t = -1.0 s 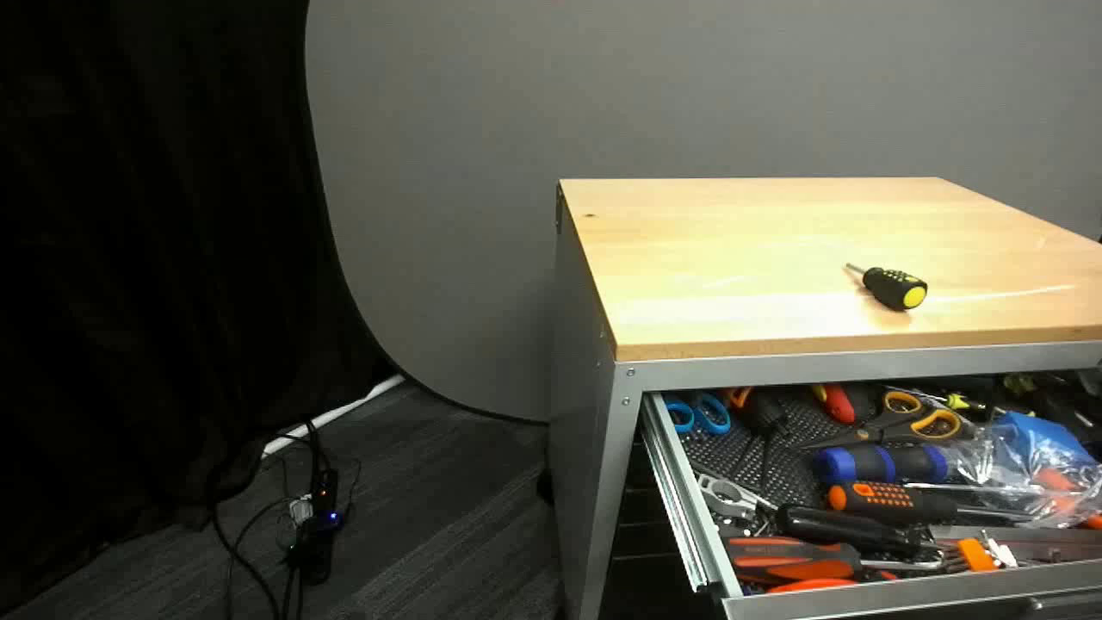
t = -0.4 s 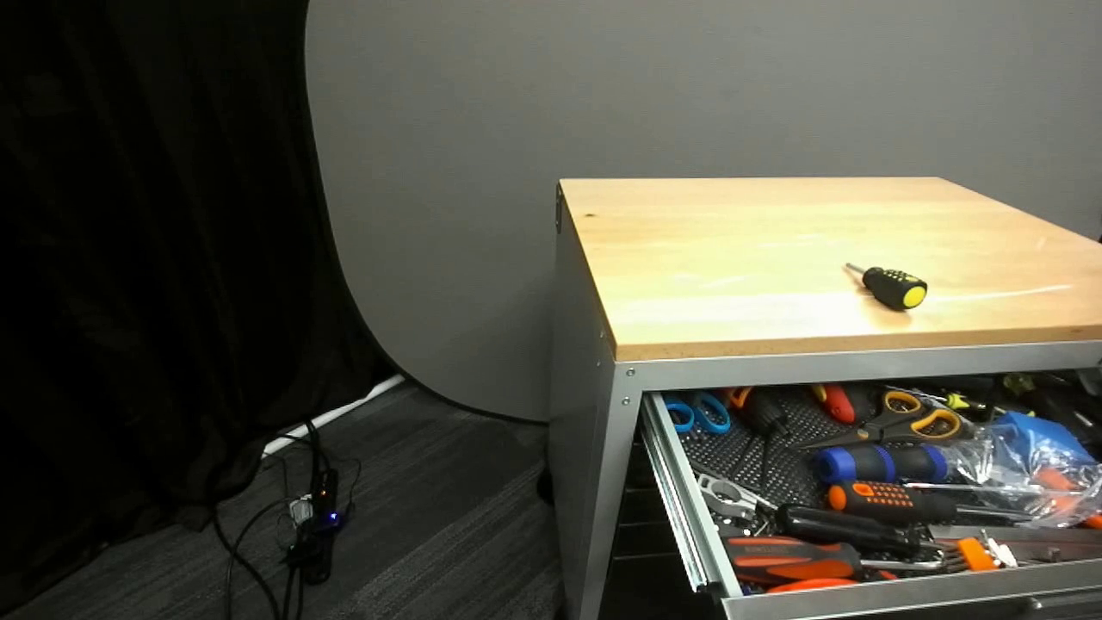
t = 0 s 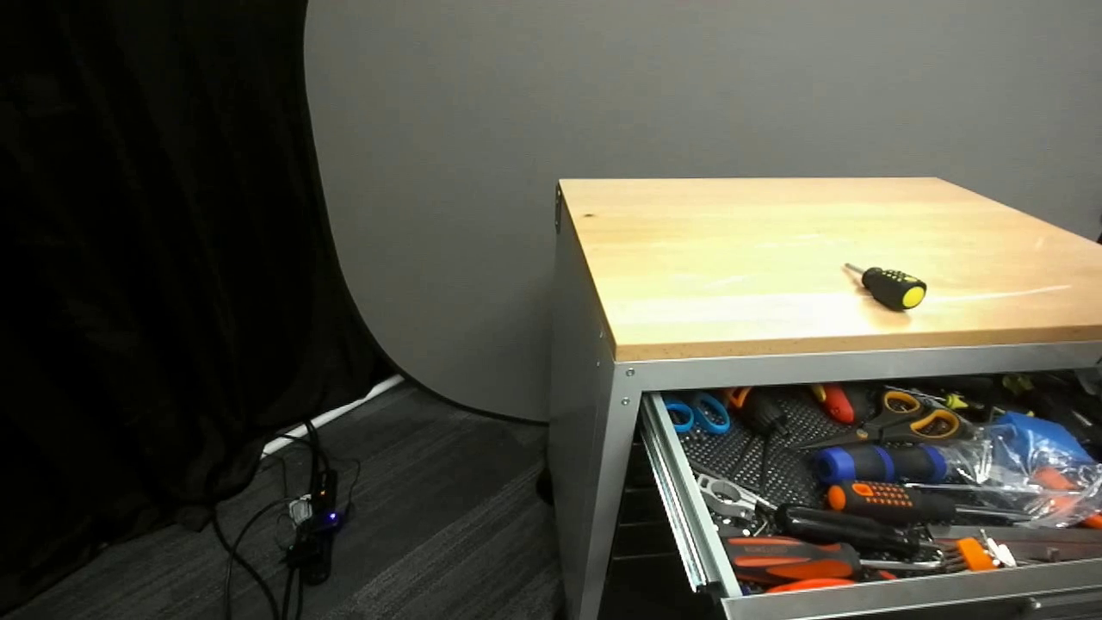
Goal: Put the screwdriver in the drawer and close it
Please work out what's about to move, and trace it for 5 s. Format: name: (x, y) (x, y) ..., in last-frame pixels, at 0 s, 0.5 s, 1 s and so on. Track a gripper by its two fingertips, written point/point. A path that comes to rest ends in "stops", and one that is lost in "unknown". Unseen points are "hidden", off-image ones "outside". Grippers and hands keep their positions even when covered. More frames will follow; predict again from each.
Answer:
black and yellow screwdriver: (890, 286) (890, 286) (891, 286) (893, 286) (900, 287) (1003, 307) hidden hidden hidden hidden hidden
metal tool drawer: (902, 489) (902, 489) (902, 489) (902, 489) (902, 489) (902, 489) (902, 489) (902, 489) (904, 491) (914, 507) (914, 508)
gripper: outside (1086, 313)/(1002, 318) (969, 274)/(895, 282) (938, 280)/(878, 287) (914, 289)/(888, 291) (1026, 311)/(995, 315) outside outside outside outside outside

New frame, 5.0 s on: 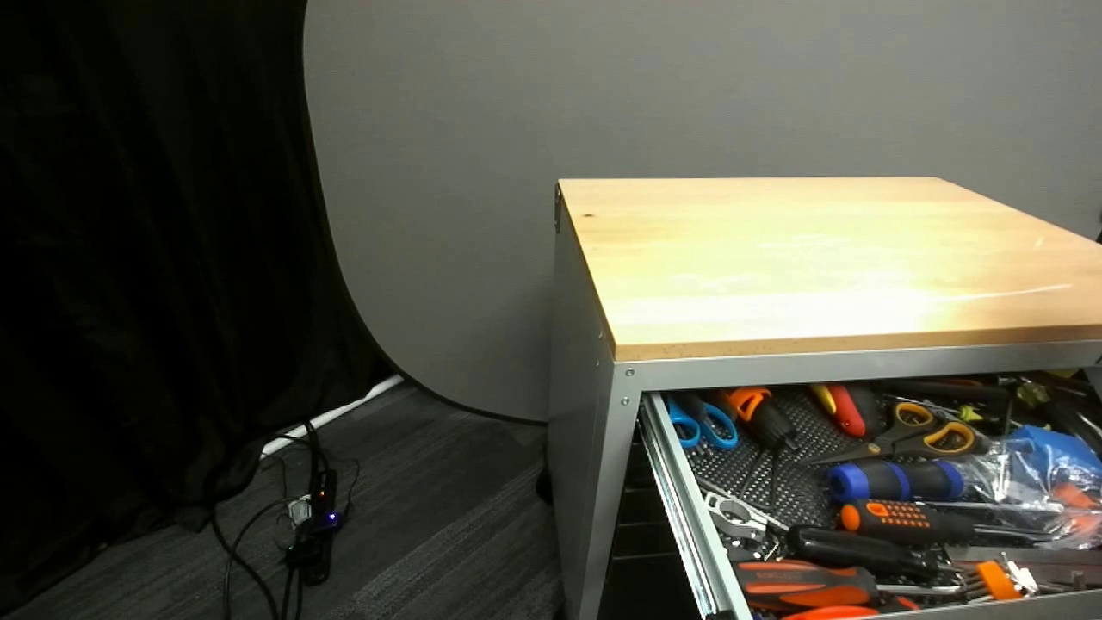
black and yellow screwdriver: hidden hidden (1059, 465) (1011, 499) (1028, 522) (1031, 522) (1031, 522) (1012, 503) (988, 480) hidden hidden
metal tool drawer: (914, 508) (914, 508) (914, 508) (917, 512) (920, 515) (920, 515) (920, 515) (908, 496) (890, 467) (876, 442) (866, 423)
gripper: outside outside outside/(1048, 483) (1081, 527)/(981, 533) (1049, 551)/(955, 567) outside/(1054, 466) outside outside outside (1081, 497)/(1077, 496) (985, 432)/(981, 430)

